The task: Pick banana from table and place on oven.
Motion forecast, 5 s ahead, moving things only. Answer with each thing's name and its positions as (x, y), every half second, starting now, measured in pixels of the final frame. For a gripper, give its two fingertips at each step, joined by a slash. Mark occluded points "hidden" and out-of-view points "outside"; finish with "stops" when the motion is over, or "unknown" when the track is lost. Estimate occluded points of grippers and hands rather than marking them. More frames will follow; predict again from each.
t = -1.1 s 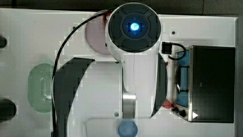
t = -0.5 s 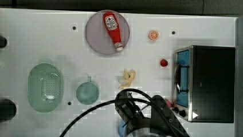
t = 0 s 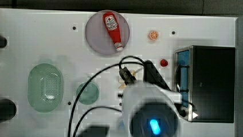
peeled toy banana: (128, 79) (128, 79) (128, 79) (128, 79) (128, 82) (128, 85) (133, 77) (157, 75) (194, 83) (211, 90) (210, 90)
gripper: (142, 97)/(128, 77) (135, 94)/(125, 79) (138, 86)/(129, 72) (138, 87)/(130, 75) (134, 81)/(130, 76) (135, 87)/(131, 82) (141, 77)/(136, 69) (170, 75)/(164, 65) (214, 81)/(208, 73) (227, 89)/(222, 81) (223, 94)/(213, 82)

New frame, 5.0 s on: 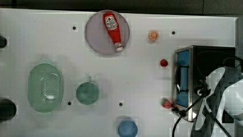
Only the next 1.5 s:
gripper: (223, 95)/(213, 82) (233, 92)/(217, 75) (205, 89)/(187, 69) (140, 83)/(123, 62)

